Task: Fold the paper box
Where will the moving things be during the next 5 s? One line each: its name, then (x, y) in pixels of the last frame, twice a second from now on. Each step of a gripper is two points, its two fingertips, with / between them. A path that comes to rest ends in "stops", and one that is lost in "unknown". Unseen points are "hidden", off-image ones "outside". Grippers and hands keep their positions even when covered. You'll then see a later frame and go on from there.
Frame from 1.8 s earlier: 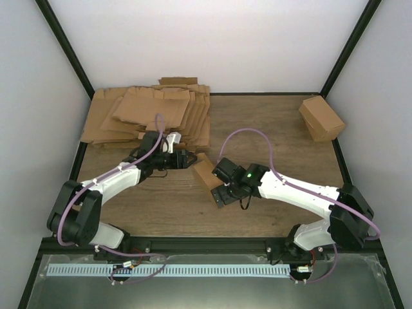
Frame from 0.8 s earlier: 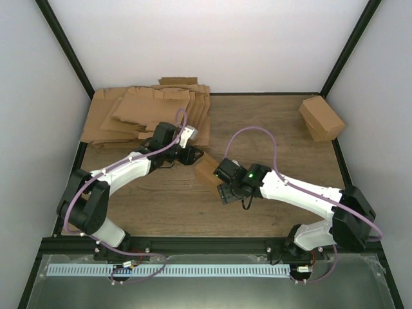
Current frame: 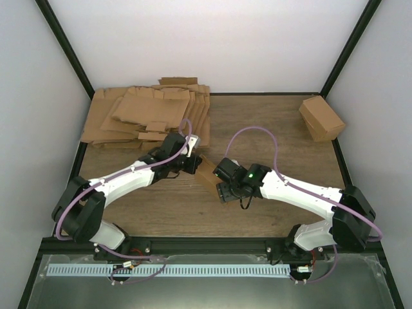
robot's right gripper: (221, 194)/(239, 189) (225, 191)/(243, 187) (217, 196)/(240, 189) (227, 194)/(246, 189) (225, 191)/(245, 186) (230, 187)/(242, 185) (231, 186)/(238, 186) (230, 185)/(236, 186) (232, 183)/(244, 183) (237, 185)/(245, 184) (239, 184)/(239, 184)

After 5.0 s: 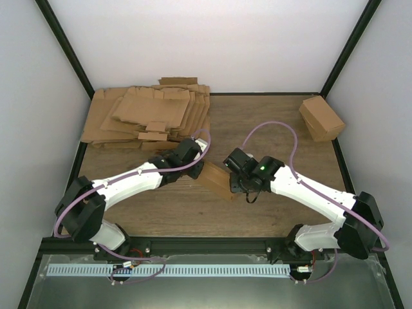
brown cardboard box: (216, 180) (219, 182) (220, 183) (221, 184) (220, 185) (218, 188) (218, 194) (218, 197) (217, 196) stops
robot's left gripper: (198, 161)/(198, 161) (199, 163)/(199, 163) (199, 165)/(200, 165) (200, 166)/(200, 166) (199, 168)/(200, 168) (197, 173)/(197, 174) (195, 180)/(195, 180) (195, 182)/(195, 182) (192, 182)/(199, 185) (189, 184)/(203, 190) (190, 170)/(200, 170)
robot's right gripper: (239, 184)/(239, 184) (240, 184)/(240, 184) (240, 183)/(240, 183) (241, 185)/(241, 185) (241, 186)/(242, 187) (241, 186)/(243, 187) (230, 189)/(244, 190) (225, 191)/(233, 190) (227, 197)/(231, 196) stops

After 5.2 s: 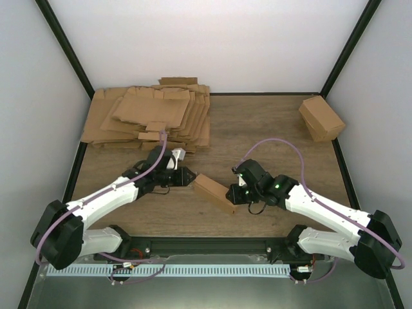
brown cardboard box: (215, 194) (216, 193) (216, 193) (216, 193) (217, 192) (217, 191) (211, 197) (203, 208) (202, 211) (203, 211) (199, 208)
robot's left gripper: (190, 176)/(196, 176) (192, 180)/(195, 179) (198, 169)/(198, 169) (203, 176)/(203, 176) (203, 180)/(203, 180) (189, 182)/(201, 179) (185, 200)/(195, 192) (176, 209)/(186, 193) (180, 207)/(187, 200) (179, 202)/(183, 199) (177, 204)/(180, 200)
robot's right gripper: (227, 196)/(230, 196) (227, 194)/(232, 194) (225, 193)/(225, 193) (223, 187)/(223, 187) (228, 195)/(228, 195) (218, 171)/(233, 171) (208, 191)/(220, 187) (201, 210)/(212, 204) (214, 205)/(232, 206) (221, 214)/(238, 219) (213, 221)/(228, 230)

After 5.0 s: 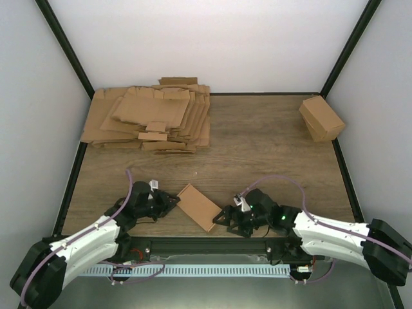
brown cardboard box: (199, 208) (198, 206) (198, 205) (198, 193) (220, 146) (287, 106) (308, 103) (326, 101) (325, 105) (326, 108) (327, 110)
robot's left gripper: (177, 204)/(179, 200) (176, 204)/(178, 200) (175, 205)/(177, 201) (170, 204)/(177, 191) (157, 169)/(168, 156) (161, 170)/(174, 158) (172, 173)/(188, 162) (176, 169)/(192, 158) stops
robot's right gripper: (213, 221)/(227, 230) (211, 216)/(220, 223) (210, 215)/(218, 221) (208, 209)/(214, 213) (226, 159)/(232, 163) (300, 114)/(303, 122) (330, 110)/(333, 119) (332, 106)/(335, 115) (330, 112)/(332, 121) (331, 114)/(333, 129) (335, 112)/(339, 134)

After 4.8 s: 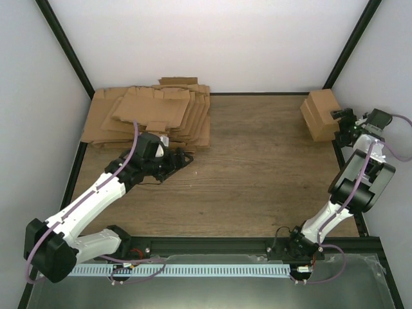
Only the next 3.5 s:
robot's left gripper: (177, 169)/(193, 159) (173, 168)/(190, 158) (165, 161)/(184, 163) (138, 159)/(162, 163) (117, 151)/(142, 149) (111, 150)/(135, 147) (115, 144)/(138, 142) unknown
robot's right gripper: (333, 112)/(337, 133) (328, 113)/(339, 134) (278, 145)/(295, 154) (277, 157)/(296, 162) (279, 151)/(301, 152) (277, 143)/(299, 143) (267, 144)/(290, 141) unknown

